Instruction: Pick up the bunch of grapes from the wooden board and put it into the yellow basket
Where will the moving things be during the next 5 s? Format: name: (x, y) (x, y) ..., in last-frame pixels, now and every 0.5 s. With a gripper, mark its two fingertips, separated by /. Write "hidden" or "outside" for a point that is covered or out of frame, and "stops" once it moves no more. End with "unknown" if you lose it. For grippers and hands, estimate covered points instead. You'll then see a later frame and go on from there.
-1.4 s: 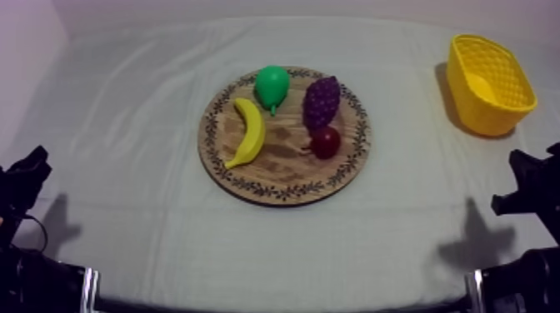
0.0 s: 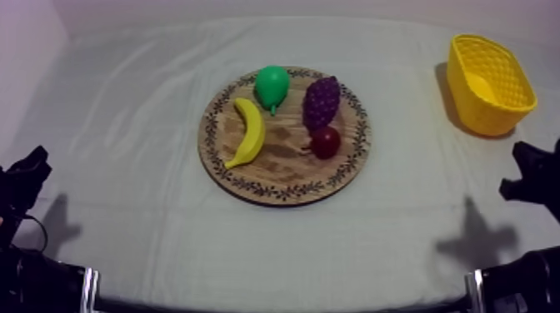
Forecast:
purple bunch of grapes: (321, 102) (321, 102) (321, 102) (321, 102) (321, 102) (321, 102) (321, 103) (324, 107) (334, 106) (378, 41) (457, 6)
yellow banana: (251, 134) (251, 134) (251, 134) (251, 134) (251, 134) (251, 134) (251, 134) (253, 138) (256, 146) stops
green pear: (272, 87) (272, 87) (272, 87) (272, 87) (272, 87) (272, 87) (272, 87) (272, 90) (269, 95) (260, 96) (264, 95)
dark red cherry: (325, 143) (325, 143) (325, 143) (325, 143) (325, 143) (325, 143) (325, 143) (328, 143) (332, 145) (306, 140) (323, 137)
robot's right gripper: (527, 155)/(528, 154) (553, 65)/(554, 65) outside outside (385, 14)/(389, 14) (339, 32)/(394, 30) (317, 73)/(367, 66) (312, 107)/(358, 97) (321, 104)/(356, 95) (369, 23)/(410, 20) outside

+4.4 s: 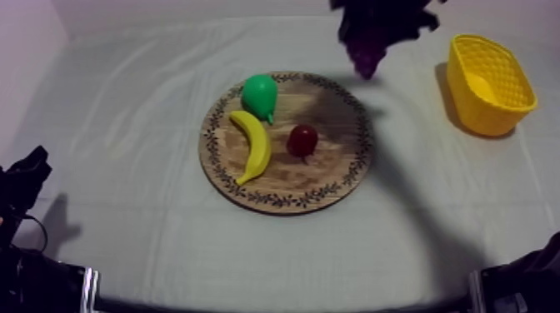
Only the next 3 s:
purple bunch of grapes: (366, 47) (455, 1) (468, 42) (481, 83) (489, 101) stops
dark red cherry: (303, 141) (324, 138) (317, 132) (310, 127) (323, 129) (325, 132) (317, 128)
robot's right gripper: (357, 42)/(397, 37) outside (495, 23)/(528, 35) (494, 36)/(535, 51) (511, 26)/(551, 40) (540, 51)/(553, 53) (528, 134)/(529, 133)

